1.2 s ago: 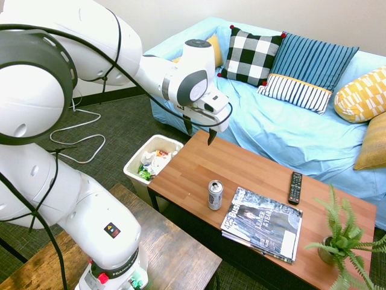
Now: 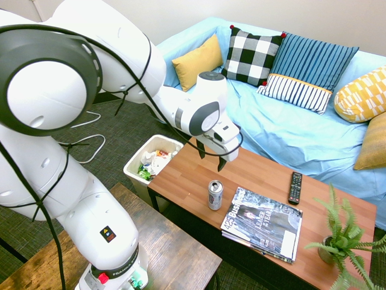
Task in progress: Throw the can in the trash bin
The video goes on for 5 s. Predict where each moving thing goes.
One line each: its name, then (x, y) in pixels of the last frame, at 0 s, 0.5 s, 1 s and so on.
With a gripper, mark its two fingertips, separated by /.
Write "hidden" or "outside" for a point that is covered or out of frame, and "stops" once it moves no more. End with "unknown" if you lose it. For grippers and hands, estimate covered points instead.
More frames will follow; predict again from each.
silver drink can: (215, 195) (215, 195) (215, 195) (215, 195) (214, 195) (212, 187) (210, 175) (207, 162) (192, 132) (177, 109) (167, 109)
robot gripper: (203, 159)/(218, 172) (206, 171)/(221, 185) (207, 177)/(222, 191) (206, 181)/(220, 195) (207, 184)/(220, 198) (205, 177)/(218, 190) (203, 167)/(214, 179) (200, 156)/(210, 166) (184, 127)/(195, 136) (169, 104)/(180, 112) (159, 104)/(170, 112)

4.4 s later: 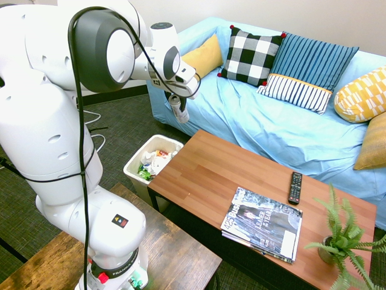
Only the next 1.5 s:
silver drink can: (179, 109) (169, 109) (159, 110) (150, 110)
robot gripper: (171, 104)/(182, 112) (161, 104)/(172, 112) (151, 104)/(162, 112) (142, 105)/(153, 112)

